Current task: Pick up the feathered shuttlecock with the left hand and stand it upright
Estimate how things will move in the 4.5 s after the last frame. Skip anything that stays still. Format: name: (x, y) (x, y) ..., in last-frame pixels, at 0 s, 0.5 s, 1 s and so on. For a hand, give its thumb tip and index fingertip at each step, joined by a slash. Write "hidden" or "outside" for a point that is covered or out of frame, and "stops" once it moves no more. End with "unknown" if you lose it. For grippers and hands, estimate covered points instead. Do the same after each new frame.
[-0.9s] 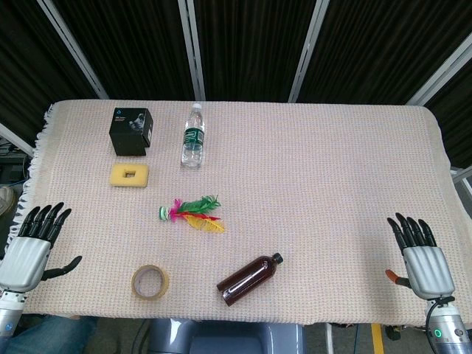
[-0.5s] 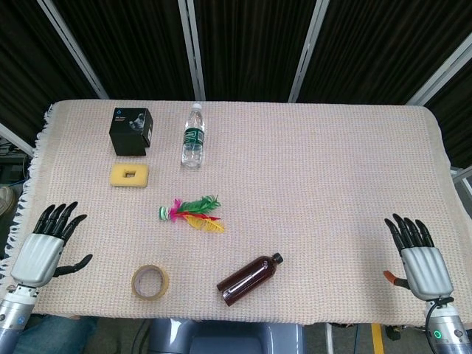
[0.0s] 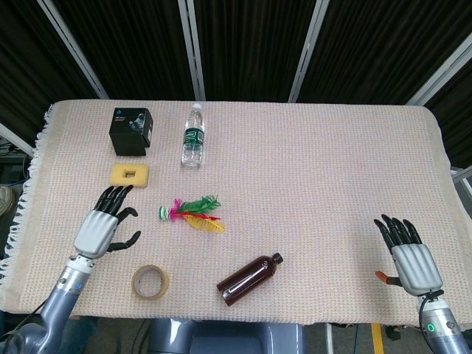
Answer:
feathered shuttlecock: (193, 214) (193, 214) (193, 213) (193, 212) (193, 212) (193, 212) (192, 211) (186, 210) (155, 208) (148, 207)
left robot hand: (139, 232)/(136, 215) (188, 235)/(188, 216) (205, 235)/(207, 210) (201, 229)/(207, 203) (212, 228)/(220, 206) (213, 223)/(219, 210) (211, 218)/(215, 214) (199, 214)/(202, 211) (152, 216)/(154, 213) (106, 233)/(100, 196)
right robot hand: (376, 272)/(375, 220) (379, 268)/(379, 216) (382, 266)/(383, 214) (384, 265)/(386, 212) (386, 265)/(389, 212) (388, 268)/(391, 215) (388, 268)/(390, 215) (388, 269)/(390, 215) (392, 266)/(397, 213) (385, 269)/(387, 217)

